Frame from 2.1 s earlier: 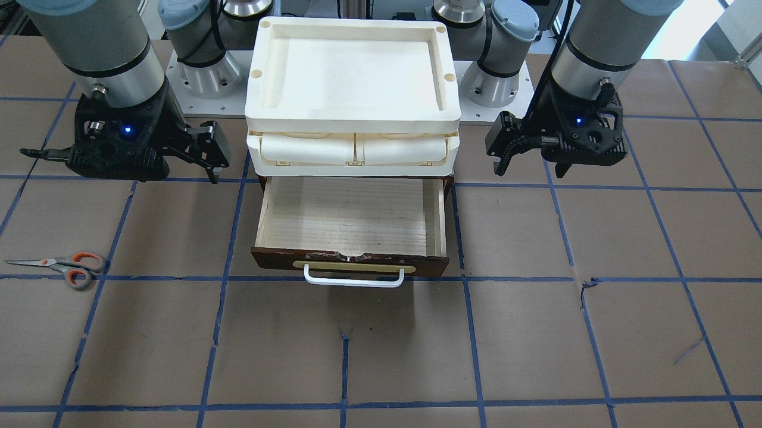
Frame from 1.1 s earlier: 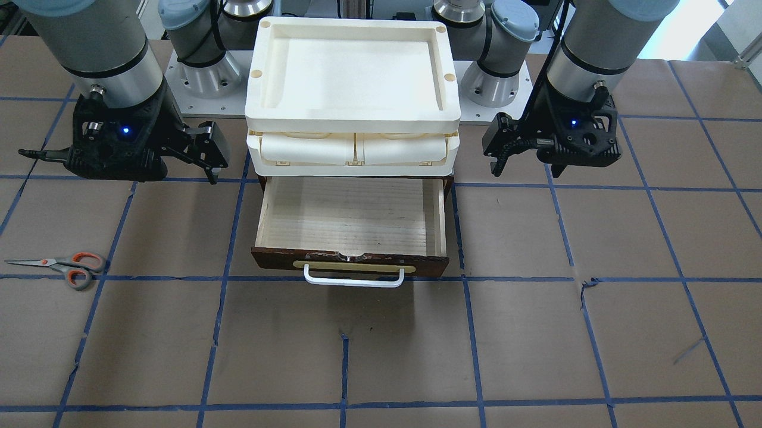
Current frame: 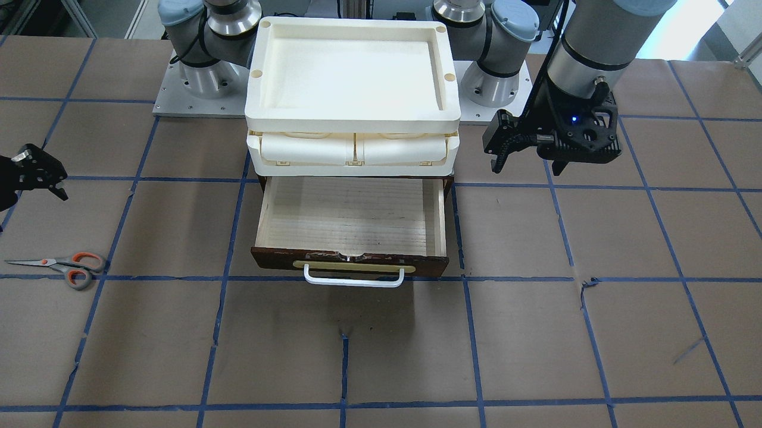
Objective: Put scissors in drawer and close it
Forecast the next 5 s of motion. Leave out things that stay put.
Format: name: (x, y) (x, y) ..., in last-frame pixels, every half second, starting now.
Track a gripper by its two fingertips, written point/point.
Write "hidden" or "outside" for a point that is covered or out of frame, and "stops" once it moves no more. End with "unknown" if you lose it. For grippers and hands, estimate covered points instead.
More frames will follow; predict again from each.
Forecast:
orange and grey scissors: (62, 267) (62, 267) (62, 267) (62, 267) (61, 268) (58, 271) (56, 272) (55, 273) (87, 268) (190, 251) (249, 246)
robot's right gripper: (65, 198)/(4, 226) (43, 210)/outside (47, 232)/(16, 272) (62, 244)/(36, 283) (68, 251)/(46, 287) (66, 258)/(52, 280) (46, 265)/(36, 278) (38, 265)/(25, 279) (125, 251)/(112, 267) (249, 221)/(239, 237) (333, 213)/(328, 228)

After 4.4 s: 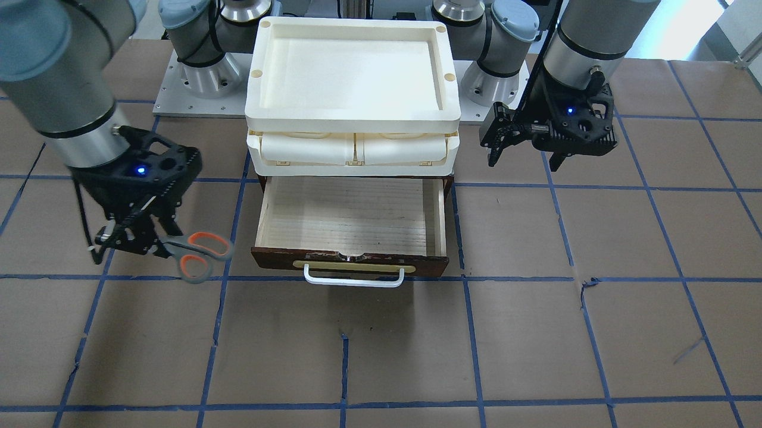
orange and grey scissors: (179, 252) (238, 247) (297, 241) (355, 236) (358, 230) (360, 225) (360, 229) stops
robot's right gripper: (225, 226)/(215, 242) (322, 212)/(317, 227) (351, 221)/(349, 236) (352, 226)/(350, 242) (356, 225)/(354, 241) (355, 215)/(354, 230) (354, 213)/(353, 227) (356, 207)/(354, 232) (341, 205)/(332, 238) (239, 170)/(196, 207) (196, 159)/(128, 172)

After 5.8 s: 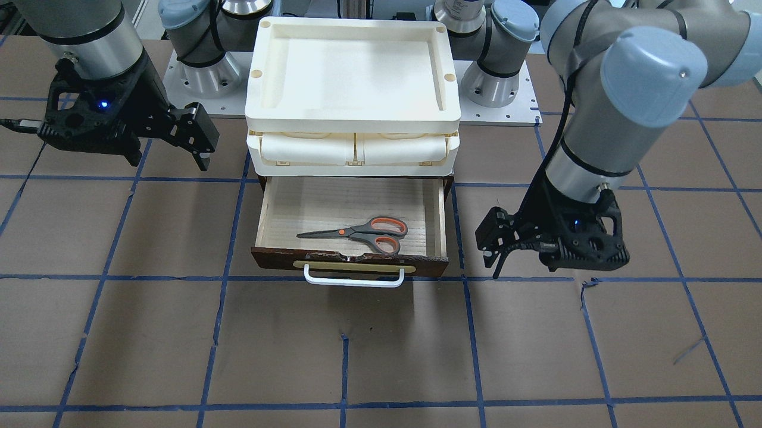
robot's left gripper: (546, 268)/(489, 265) (507, 311)/(455, 308) (477, 285)/(427, 283) (471, 272)/(423, 269) (472, 274)/(423, 271) (470, 264)/(423, 261) (472, 251)/(424, 248) (471, 245)/(423, 242) (474, 260)/(424, 255) stops

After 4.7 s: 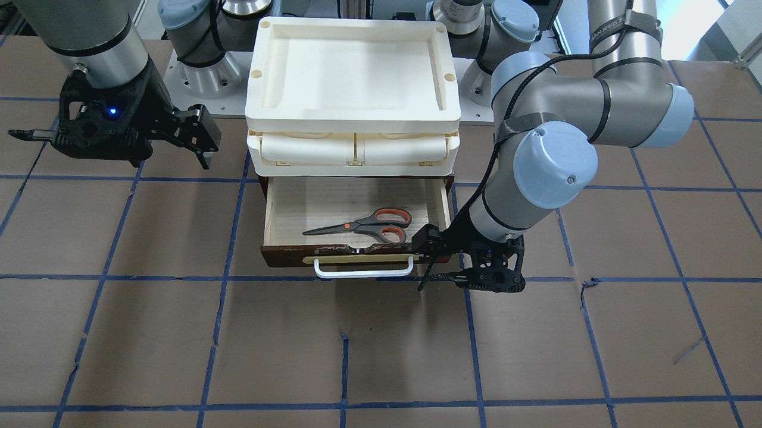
orange and grey scissors: (366, 226) (365, 224) (364, 215) (363, 205) (363, 197) (363, 190) hidden hidden hidden hidden hidden
wooden drawer with white handle: (357, 221) (357, 220) (357, 212) (356, 205) (356, 200) (356, 196) stops
robot's left gripper: (470, 261)/(422, 256) (467, 255)/(420, 251) (456, 247)/(410, 243) (444, 237)/(397, 233) (443, 223)/(397, 220) (444, 212)/(398, 208) (444, 203)/(399, 200) (444, 199)/(399, 198) (442, 198)/(397, 197) (442, 198)/(397, 196) (449, 218)/(400, 215)

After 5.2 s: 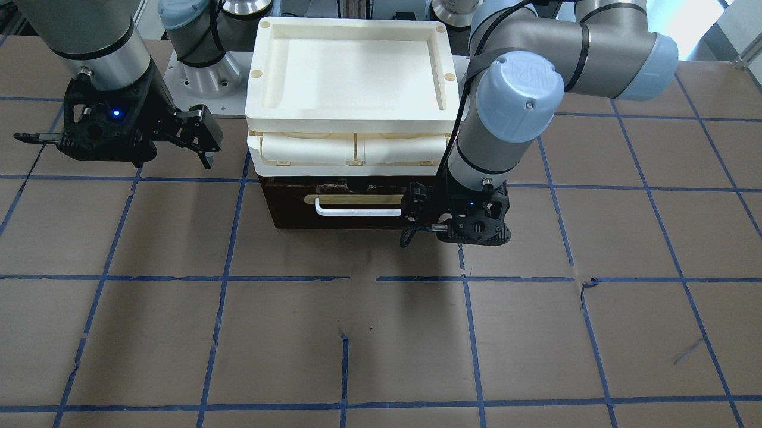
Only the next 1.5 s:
robot's left gripper: (467, 228)/(416, 224) (527, 204)/(471, 205) (568, 166)/(512, 169) (576, 160)/(519, 163)

